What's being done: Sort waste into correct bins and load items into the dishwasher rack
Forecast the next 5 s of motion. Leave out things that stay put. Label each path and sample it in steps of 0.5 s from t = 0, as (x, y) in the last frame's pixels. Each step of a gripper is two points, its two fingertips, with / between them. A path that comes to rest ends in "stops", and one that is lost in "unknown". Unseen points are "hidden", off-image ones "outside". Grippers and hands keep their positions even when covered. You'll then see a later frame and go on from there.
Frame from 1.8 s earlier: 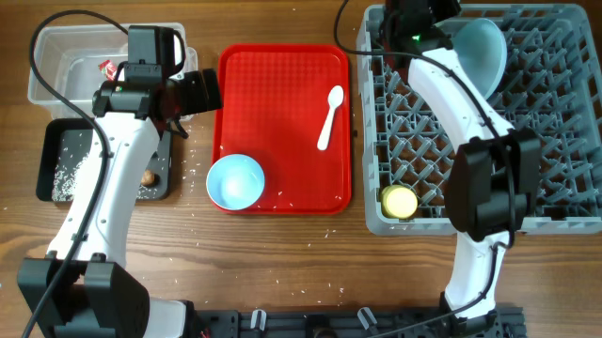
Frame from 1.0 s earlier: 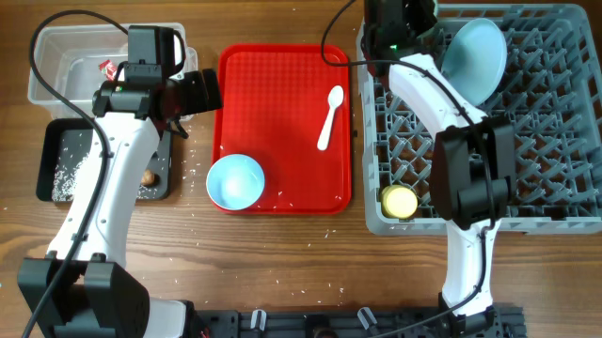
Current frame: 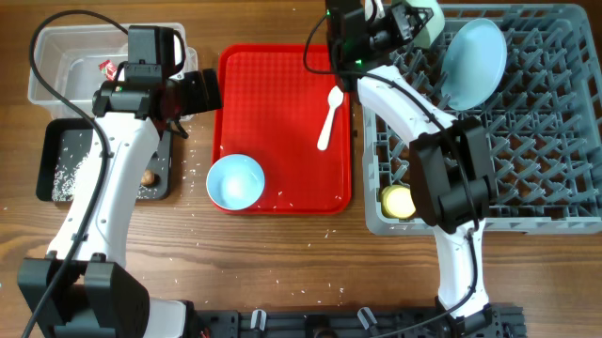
pale green bowl: (422, 23) (414, 29) (406, 36) (397, 49) (390, 64) (388, 65) (388, 65) (388, 65) (388, 65) hidden (388, 65)
light blue bowl: (235, 182) (235, 182) (235, 182) (235, 182) (235, 182) (237, 181) (242, 178) (246, 176) (273, 140) (383, 79) (433, 87)
robot's right gripper: (430, 13)/(431, 13) (418, 30)/(418, 30) (411, 38)/(419, 34) (391, 42)/(407, 32) (370, 28)/(393, 16) (310, 47)/(341, 27) (259, 135)/(294, 130) (263, 175)/(284, 178) (281, 169)/(281, 169) (430, 85)/(431, 86) (452, 94)/(452, 93)

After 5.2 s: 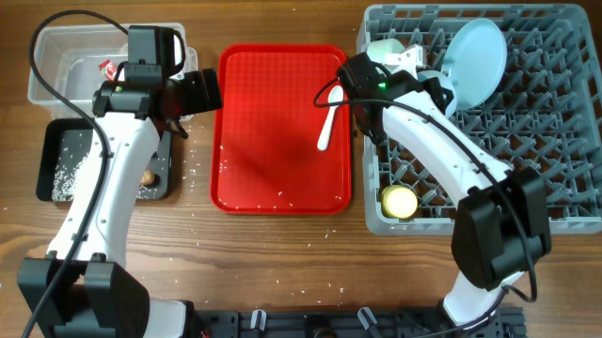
light blue bowl: (433, 96) hidden hidden hidden (390, 127) stops
white plastic spoon: (330, 117) (330, 117) (330, 117) (330, 117) (330, 117) (326, 116) (317, 117) (345, 128) (425, 144) (440, 159) (432, 161)
robot's right gripper: (451, 95)/(451, 95) (417, 111)/(423, 107) (355, 124)/(396, 101) (274, 116)/(309, 107) (310, 101)/(334, 107) (322, 111)/(339, 115) (309, 113)/(310, 113) (313, 88)/(314, 88) (450, 121)/(451, 122) (453, 129)/(469, 166) (425, 117)/(472, 140)

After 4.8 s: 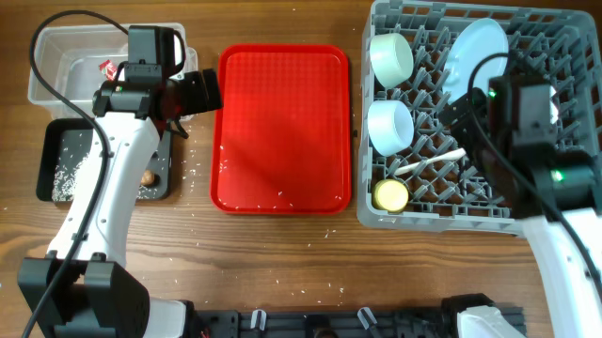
robot's left gripper: (167, 98)/(215, 90) (167, 98)/(215, 90) (167, 98)/(215, 90) (167, 98)/(215, 90) (167, 98)/(215, 90) (167, 98)/(215, 90) (162, 100)/(212, 92) (150, 164)/(201, 161) (149, 173)/(200, 172) (155, 175)/(204, 174) (163, 180)/(210, 179)
robot's right gripper: (453, 106)/(487, 148) (421, 129)/(473, 141) (423, 98)/(479, 98) (416, 158)/(466, 152) (414, 176)/(463, 169) stops

